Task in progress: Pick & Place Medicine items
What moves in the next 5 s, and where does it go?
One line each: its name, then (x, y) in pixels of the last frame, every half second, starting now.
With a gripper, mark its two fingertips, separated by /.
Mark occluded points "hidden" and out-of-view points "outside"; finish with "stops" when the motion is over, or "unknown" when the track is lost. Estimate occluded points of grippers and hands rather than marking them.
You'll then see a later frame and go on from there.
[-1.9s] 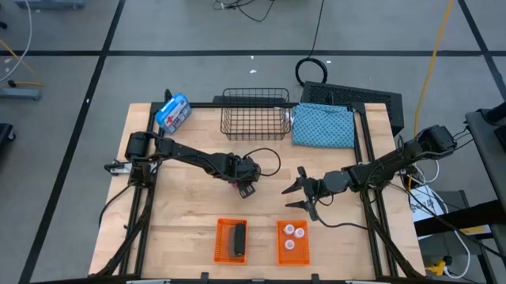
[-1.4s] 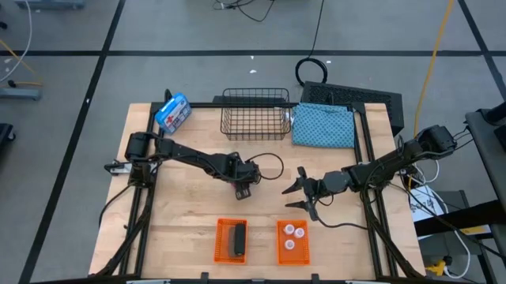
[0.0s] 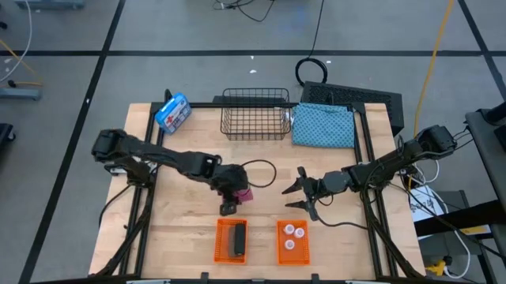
pink bandage roll: (236, 194) (229, 228) (232, 235) (231, 235) (229, 235) (228, 237) (227, 235) stops
robot's left gripper: (241, 193)/(241, 203) (233, 219)/(224, 229) (236, 231)/(227, 240) (227, 238)/(228, 249) (228, 230)/(236, 235) (226, 233)/(235, 236) (227, 233)/(235, 236) (224, 229)/(236, 233) (227, 222)/(239, 227) (215, 212)/(228, 217) (191, 223)/(205, 227)
robot's right gripper: (284, 204)/(282, 194) (284, 202)/(282, 192) (283, 202)/(281, 192) (284, 202)/(282, 192) (281, 194)/(281, 184) (282, 195)/(281, 185) (283, 201)/(282, 191) stops

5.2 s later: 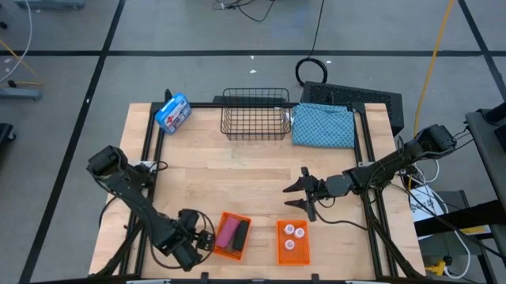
blue patterned cloth: (323, 125) (323, 125) (323, 125) (323, 125) (323, 125) (323, 125) (323, 125) (323, 125) (321, 121) (318, 114) (319, 122)
robot's left gripper: (189, 231)/(203, 235) (200, 239)/(214, 243) (213, 217)/(222, 227) (215, 163)/(225, 175) (209, 141)/(213, 155) (195, 138)/(199, 151) (193, 132)/(199, 144) stops
robot's right gripper: (284, 202)/(283, 192) (284, 201)/(283, 192) (285, 202)/(284, 192) (281, 193)/(281, 182) (278, 165)/(281, 155) (300, 125)/(308, 115) (309, 128)/(315, 116) (319, 143)/(324, 133) (317, 136)/(317, 135) (315, 113)/(315, 113) (318, 113)/(319, 112)

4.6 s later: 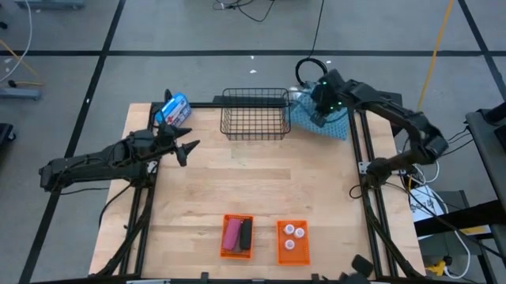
blue patterned cloth: (318, 112) (319, 125) (318, 128) (316, 128) (317, 129) (318, 129) (317, 129) (315, 128) stops
robot's right gripper: (316, 108)/(316, 108) (317, 117)/(318, 117) (301, 129)/(304, 124) (295, 119)/(304, 108) (297, 129)/(304, 120) (297, 109)/(307, 101) (293, 116)/(301, 108) (289, 109)/(297, 101) (306, 117)/(314, 109) (310, 114)/(318, 106) (303, 109)/(312, 101)

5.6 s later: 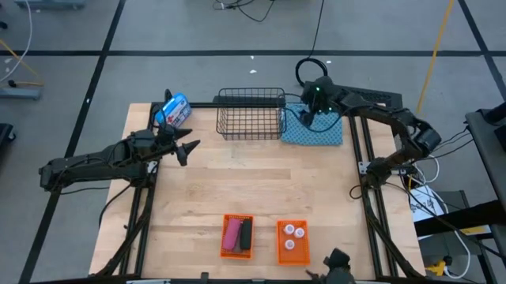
blue patterned cloth: (312, 125) (312, 125) (311, 124) (306, 122) (304, 122) (308, 121) (304, 113) (290, 103) (284, 97) (271, 94) (258, 105)
black wire basket: (251, 114) (251, 114) (251, 114) (247, 114) (243, 114) (241, 114) (241, 114) (241, 114) (240, 114) (241, 115) (247, 117)
robot's left gripper: (194, 130)/(201, 141) (194, 130)/(201, 141) (194, 130)/(201, 141) (194, 131)/(202, 141) (197, 132)/(204, 143) (197, 131)/(204, 141) (198, 131)/(205, 142) (199, 132)/(205, 142) (200, 133)/(207, 143) (206, 135)/(213, 145) (206, 135)/(213, 145)
robot's right gripper: (297, 109)/(304, 99) (304, 139)/(306, 127) (302, 134)/(305, 122) (304, 145)/(306, 135) (307, 143)/(308, 139) (308, 136)/(308, 136) (306, 113)/(306, 113) (292, 100)/(292, 100) (290, 97)/(290, 97) (271, 92)/(271, 92) (245, 104)/(245, 104)

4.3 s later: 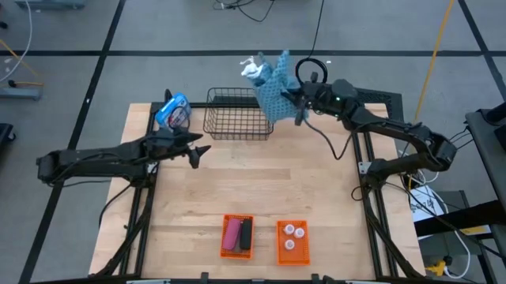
blue patterned cloth: (276, 89) (263, 101) (250, 112) (249, 117) (253, 118) (255, 121) (255, 122) (253, 121) stops
black wire basket: (239, 114) (245, 116) (251, 118) (254, 119) (255, 119) (255, 119) (254, 118) stops
robot's right gripper: (284, 90)/(284, 90) (249, 98)/(249, 98) (248, 116)/(248, 116) (252, 124)/(252, 124) (251, 118)/(253, 108) (262, 110)/(263, 101) (260, 129)/(261, 124) (254, 113)/(256, 109) (245, 138)/(245, 133) (249, 143)/(249, 139) (251, 143)/(251, 140)

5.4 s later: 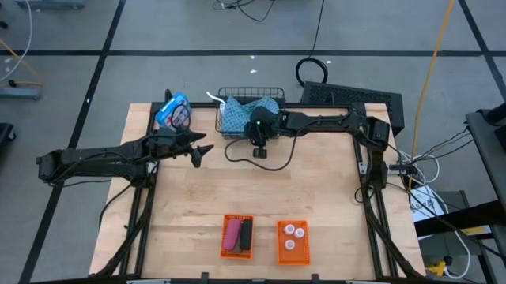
robot's left gripper: (207, 135)/(214, 145) (194, 130)/(201, 142) (170, 122)/(177, 135) (186, 134)/(191, 147) (187, 136)/(191, 148) (193, 140)/(197, 152) stops
robot's right gripper: (248, 136)/(248, 133) (262, 127)/(262, 124) (306, 128)/(307, 126) (315, 133)/(316, 130) (325, 130)/(327, 128) (321, 136)/(322, 134) (319, 140)/(320, 138) (317, 147)/(318, 144) stops

